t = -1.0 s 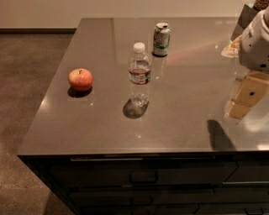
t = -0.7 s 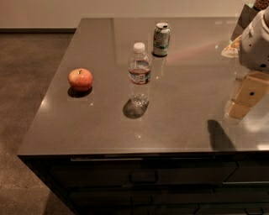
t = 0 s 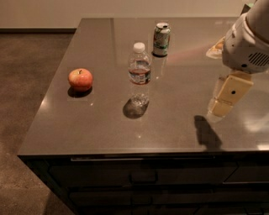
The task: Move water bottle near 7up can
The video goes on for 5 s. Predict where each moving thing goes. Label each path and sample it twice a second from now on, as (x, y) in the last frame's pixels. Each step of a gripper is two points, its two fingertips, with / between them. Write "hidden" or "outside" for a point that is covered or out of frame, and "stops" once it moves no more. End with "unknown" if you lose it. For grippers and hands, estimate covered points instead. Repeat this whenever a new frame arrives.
clear plastic water bottle: (140, 76) (140, 76) (140, 76) (140, 76) (140, 76) (139, 76) (141, 67) (145, 53) (154, 35) (157, 33) (164, 29)
robot gripper: (212, 118)/(208, 54) (191, 111)/(190, 53) (170, 102)/(173, 48) (153, 96)/(160, 45) (143, 92)/(153, 43) (137, 85)/(144, 54) (138, 71)/(143, 49) (143, 55)/(148, 35) (150, 36)/(157, 18) (153, 33)/(159, 16) (158, 29)/(164, 14)

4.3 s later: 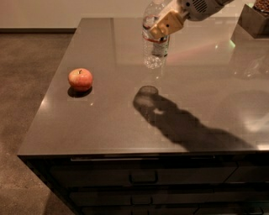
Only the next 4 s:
clear plastic water bottle: (155, 34) (162, 31) (168, 27) (173, 26) (177, 31) (177, 34) (173, 33) (172, 37) (171, 40)
robot gripper: (151, 35)/(158, 17) (157, 30)/(162, 15) (162, 26)/(167, 12) (167, 24)/(171, 12) (171, 28)/(175, 17) (171, 31)/(176, 20) (168, 31)/(171, 20) (166, 33)/(171, 23) (165, 37)/(169, 26)

